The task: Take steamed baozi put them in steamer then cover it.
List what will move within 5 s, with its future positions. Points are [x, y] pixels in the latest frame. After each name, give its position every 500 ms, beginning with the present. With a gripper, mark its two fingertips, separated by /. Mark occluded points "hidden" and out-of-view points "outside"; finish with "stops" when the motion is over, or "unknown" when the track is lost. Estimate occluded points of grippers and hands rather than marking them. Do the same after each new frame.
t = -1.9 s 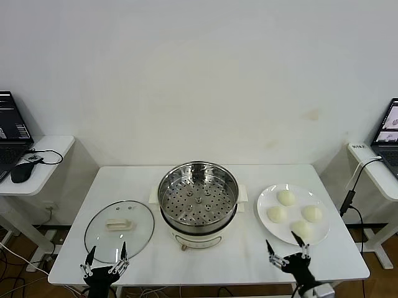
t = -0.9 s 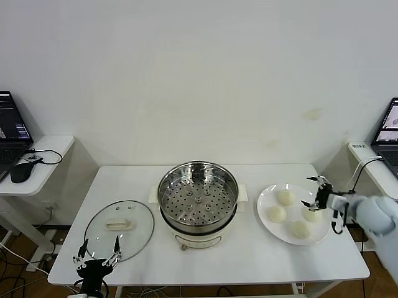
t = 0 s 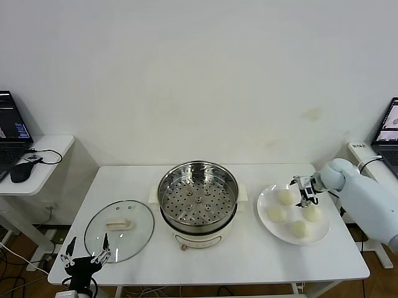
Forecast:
white baozi: [286, 197] [286, 197] [285, 197] [288, 191] [259, 166] [229, 151] [199, 172] [194, 178] stops
robot's left gripper: [75, 223]/[106, 220] [73, 222]/[105, 218] [72, 222]/[104, 218] [71, 220]/[103, 217] [78, 217]/[109, 214] [76, 215]/[107, 212] [74, 213]/[106, 209] [74, 211]/[106, 208] [73, 211]/[105, 207] [71, 206]/[104, 203] [71, 203]/[104, 201]
robot's right gripper: [290, 178]/[296, 198] [285, 179]/[291, 197] [284, 182]/[290, 196] [287, 171]/[292, 185] [260, 137]/[266, 153] [204, 147]/[215, 161] [188, 166]/[202, 176] [187, 171]/[202, 178] [186, 162]/[206, 173] [226, 147]/[239, 168] [275, 168]/[284, 191]

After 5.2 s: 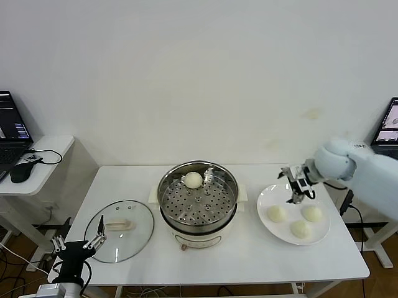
white baozi: [277, 214] [277, 214] [277, 210] [279, 203] [280, 196] [243, 193] [207, 189] [183, 190] [179, 196] stops
robot's left gripper: [69, 203]/[102, 201] [64, 204]/[98, 202] [63, 204]/[96, 202] [62, 205]/[96, 202] [63, 202]/[97, 200] [64, 199]/[98, 197] [58, 198]/[93, 195] [58, 197]/[93, 194] [59, 196]/[94, 193] [60, 194]/[95, 192] [67, 195]/[101, 193]
robot's right gripper: [283, 178]/[290, 200] [283, 194]/[289, 215] [275, 196]/[281, 216] [276, 198]/[279, 211] [277, 175]/[280, 189] [238, 149]/[241, 165] [194, 167]/[197, 183] [178, 183]/[180, 198] [177, 180]/[179, 201] [198, 163]/[203, 186] [265, 167]/[273, 191]

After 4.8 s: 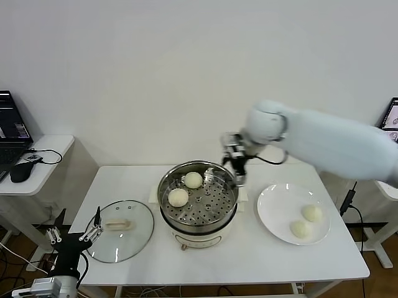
white baozi: [301, 229] [301, 229] [301, 229] [301, 229] [301, 229] [298, 220] [278, 189] [244, 172] [210, 190] [198, 208] [197, 214]
robot's left gripper: [65, 194]/[99, 193] [68, 196]/[101, 195] [67, 200]/[100, 199] [62, 202]/[97, 200] [61, 201]/[96, 200] [61, 201]/[96, 200] [63, 198]/[97, 197] [60, 200]/[94, 198] [54, 199]/[90, 197] stops
robot's right gripper: [237, 161]/[245, 184] [291, 186]/[300, 210] [308, 206]/[316, 230] [305, 212]/[312, 234] [303, 214]/[308, 232] [304, 211]/[308, 225] [287, 175]/[291, 189] [233, 155]/[239, 169] [201, 182]/[212, 194] [192, 201]/[205, 210] [191, 202]/[210, 212]

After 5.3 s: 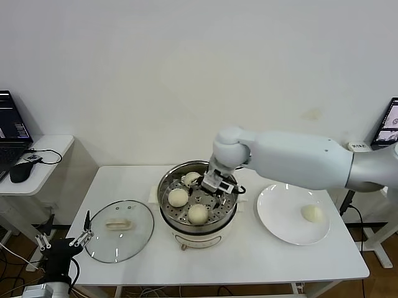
white baozi: [312, 214] [312, 214] [312, 214] [312, 214] [312, 214] [311, 209] [308, 198] [296, 185] [248, 166] [222, 177] [211, 190]
robot's left gripper: [53, 200]/[89, 197] [57, 198]/[92, 196] [62, 198]/[96, 197] [57, 201]/[92, 199] [55, 201]/[90, 200] [56, 202]/[91, 200] [56, 202]/[90, 200] [60, 199]/[94, 198] [60, 198]/[94, 197] [56, 197]/[90, 195] [55, 197]/[89, 195]
robot's right gripper: [194, 189]/[215, 203] [233, 159]/[247, 180] [288, 170]/[296, 192] [313, 186]/[319, 208] [313, 193]/[318, 214] [313, 198]/[317, 215] [313, 196]/[316, 209] [295, 163]/[298, 177] [243, 147]/[246, 162] [214, 167]/[216, 182] [211, 178]/[213, 193]

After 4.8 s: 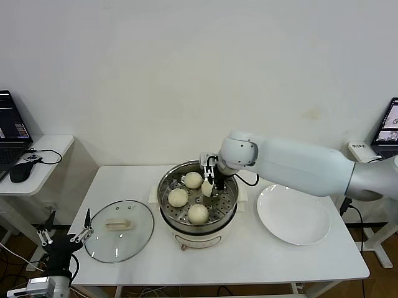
robot's left gripper: [54, 196]/[89, 195] [56, 197]/[90, 195] [57, 197]/[91, 195] [61, 200]/[94, 198] [71, 194]/[100, 202] [99, 197]/[109, 212] [108, 199]/[112, 215] [113, 196]/[117, 212] [117, 190]/[122, 206] [117, 191]/[121, 203] [117, 195]/[118, 197]
robot's right gripper: [210, 176]/[212, 190] [213, 178]/[215, 195] [213, 161]/[212, 185] [227, 145]/[215, 166] [279, 155]/[257, 167] [336, 185]/[308, 190] [354, 202]/[324, 204] [360, 210]/[329, 211] [359, 214]/[328, 215] [357, 216]/[326, 217] [353, 215]/[323, 217]

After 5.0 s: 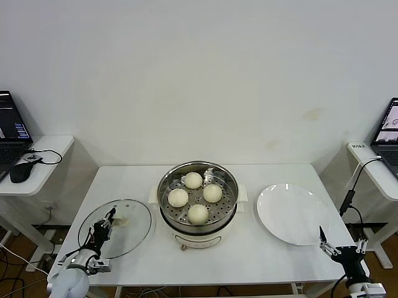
glass lid with cream handle: [114, 228] [105, 209] [105, 193] [141, 187] [165, 188] [185, 189] [195, 191] [198, 193] stops
robot's left gripper: [117, 195]/[118, 197] [101, 179]/[101, 180] [103, 154]/[104, 155] [141, 150]/[141, 152] [163, 153]/[163, 155] [185, 151]/[186, 152] [197, 153]/[197, 155] [200, 157]/[200, 158] [200, 156]/[200, 160] [191, 154]/[194, 169] [165, 169]/[180, 188]
robot's right gripper: [353, 215]/[323, 217] [346, 213]/[317, 216] [339, 212]/[310, 216] [330, 212]/[302, 216] [319, 214]/[292, 219] [315, 219]/[289, 224] [312, 221]/[287, 226] [311, 222]/[286, 228] [310, 222]/[285, 228] [309, 223]/[284, 230] [312, 225]/[287, 232]

